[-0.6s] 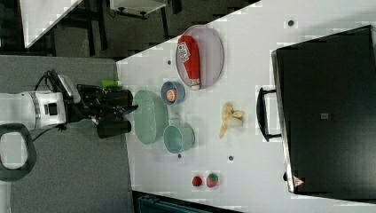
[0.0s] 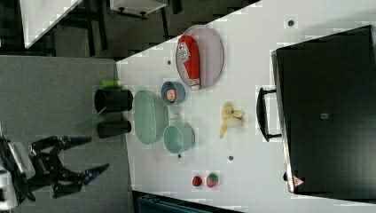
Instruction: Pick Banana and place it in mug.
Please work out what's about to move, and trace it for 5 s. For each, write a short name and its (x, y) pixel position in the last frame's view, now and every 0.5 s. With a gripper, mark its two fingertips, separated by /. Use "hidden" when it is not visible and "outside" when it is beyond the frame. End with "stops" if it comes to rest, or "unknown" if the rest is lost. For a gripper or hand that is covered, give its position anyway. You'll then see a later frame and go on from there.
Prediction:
yellow plush peeled banana: (231, 118) (231, 118) (231, 118) (231, 118) (231, 118) (229, 119) (222, 121) (190, 118) (156, 127) (145, 134) (135, 141)
robot gripper: (109, 165)/(92, 139) (149, 153)/(135, 135) (188, 140)/(178, 131) (228, 128)/(222, 127) (236, 129)/(229, 127) (240, 130)/(233, 128) (232, 131)/(227, 129) (201, 128)/(196, 126) (168, 138)/(162, 136) (157, 144)/(151, 142) (145, 150)/(140, 148)

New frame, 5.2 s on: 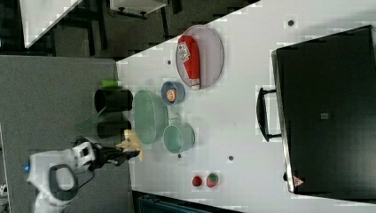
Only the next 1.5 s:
yellow plush peeled banana: (130, 144) (168, 141) (178, 140) (177, 139)
robot gripper: (140, 152)/(136, 151) (162, 153)/(153, 145) (155, 151)/(143, 140) (136, 148)/(123, 135)

